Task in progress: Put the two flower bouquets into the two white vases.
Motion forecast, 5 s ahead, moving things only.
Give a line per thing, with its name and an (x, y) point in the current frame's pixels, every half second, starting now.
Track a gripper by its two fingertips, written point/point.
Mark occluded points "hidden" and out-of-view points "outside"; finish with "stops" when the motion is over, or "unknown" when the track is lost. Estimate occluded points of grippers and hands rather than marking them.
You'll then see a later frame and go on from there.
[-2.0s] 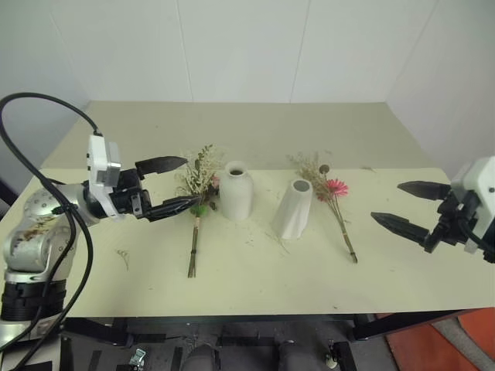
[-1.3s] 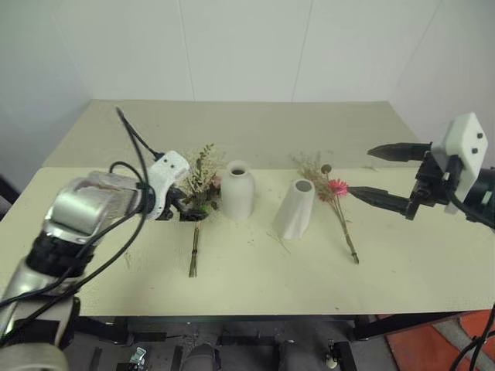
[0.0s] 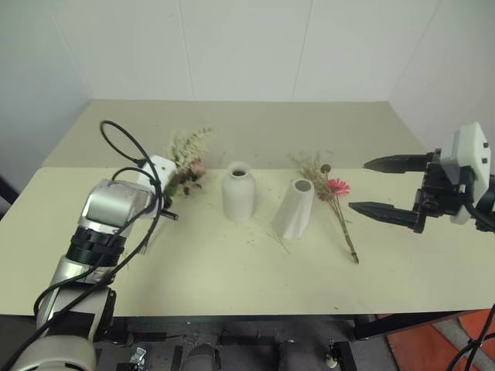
pale pink rose bouquet: (176, 182) (198, 122) (239, 73) (258, 62) (262, 78) (261, 89) (256, 90) (258, 90) (271, 93) (278, 114) (268, 124)
left gripper: (165, 200)/(170, 203) (193, 148)/(198, 151) (241, 103)/(247, 106) (261, 96)/(266, 100) (255, 122)/(264, 128) (237, 141)/(253, 156) (222, 149)/(244, 171) (249, 133)/(271, 149) (251, 121)/(268, 138) (230, 133)/(249, 148) (208, 161)/(211, 199)
right gripper: (363, 165)/(348, 204) (365, 168)/(349, 207) (368, 172)/(350, 211) (370, 174)/(351, 212) (370, 177)/(351, 214) (371, 176)/(352, 213) (371, 175)/(353, 211) (369, 174)/(351, 211) (376, 176)/(354, 213) (375, 175)/(355, 210) (384, 187)/(361, 215)

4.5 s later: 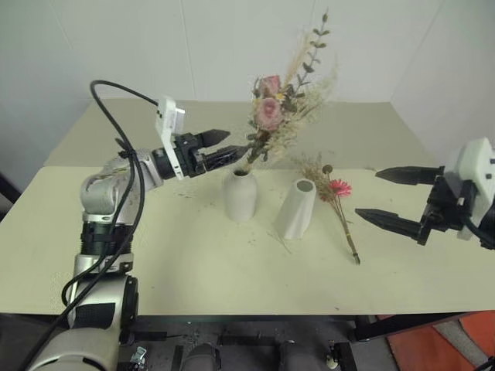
pale pink rose bouquet: (278, 114) (268, 124) stops
dried bouquet with bright pink daisy: (333, 199) (333, 199) (333, 199) (334, 197) (353, 167) (394, 79) (347, 70) (342, 71) (332, 96) (346, 127) (342, 129)
left gripper: (230, 133)/(249, 148) (208, 161)/(211, 199) (214, 175)/(209, 222) (215, 179)/(210, 227) (213, 180)/(208, 227) (209, 178)/(206, 221) (211, 177)/(208, 218) (213, 175)/(209, 217) (214, 175)/(211, 217) (213, 175)/(210, 216) (204, 171)/(202, 212)
right gripper: (375, 175)/(355, 210) (384, 187)/(361, 215) (358, 219)/(339, 230) (340, 222)/(334, 228) (357, 192)/(353, 196) (368, 128)/(362, 130) (322, 121)/(316, 123) (316, 122)/(310, 123) (311, 143)/(299, 145) (336, 162)/(301, 169) (374, 185)/(347, 207)

